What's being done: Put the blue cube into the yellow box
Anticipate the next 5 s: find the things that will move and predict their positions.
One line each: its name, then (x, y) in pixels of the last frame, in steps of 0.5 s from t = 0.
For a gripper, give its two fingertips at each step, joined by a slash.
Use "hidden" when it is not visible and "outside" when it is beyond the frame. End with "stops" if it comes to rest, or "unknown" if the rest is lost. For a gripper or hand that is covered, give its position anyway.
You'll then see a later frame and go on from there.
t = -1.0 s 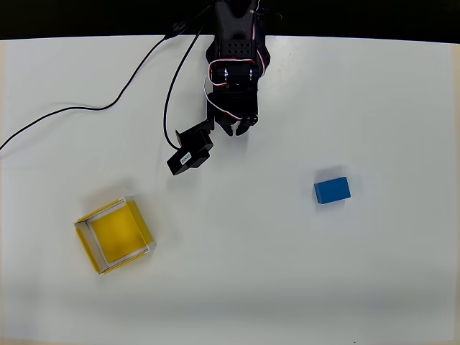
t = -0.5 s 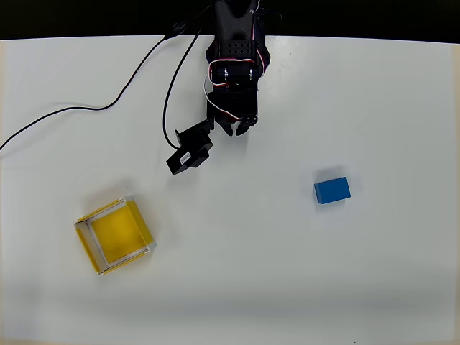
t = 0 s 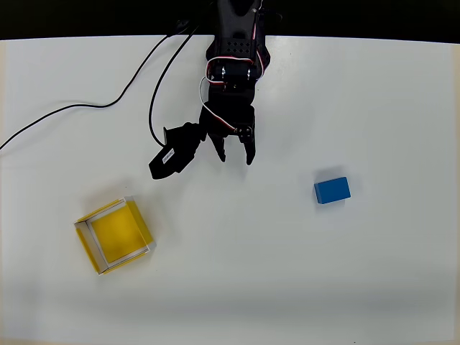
blue cube: (332, 190) (332, 190) (332, 190) hidden hidden hidden hidden hidden hidden (234, 239) (142, 217)
gripper: (225, 162)/(244, 165) (243, 191)/(292, 200) (287, 201)/(336, 209) (309, 200)/(355, 201) (315, 189)/(357, 186) (317, 190)/(355, 186) (321, 189)/(351, 184) (316, 198)/(344, 191) (284, 227)/(315, 223) (216, 236)/(250, 236) (115, 207)/(147, 220)

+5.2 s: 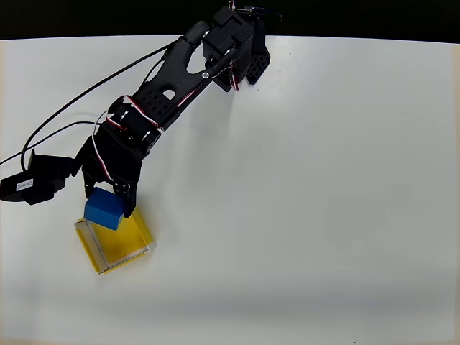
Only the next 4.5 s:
blue cube: (105, 208) (75, 226) (91, 231) (107, 235) (114, 237) stops
gripper: (89, 199)/(119, 216) (62, 217)/(90, 235) (81, 230)/(108, 247) (96, 226)/(121, 242) (94, 230)/(124, 250) (147, 231)/(161, 237) (219, 191)/(219, 191) (224, 168)/(224, 168) (226, 133)/(226, 133) (226, 133)/(226, 133)

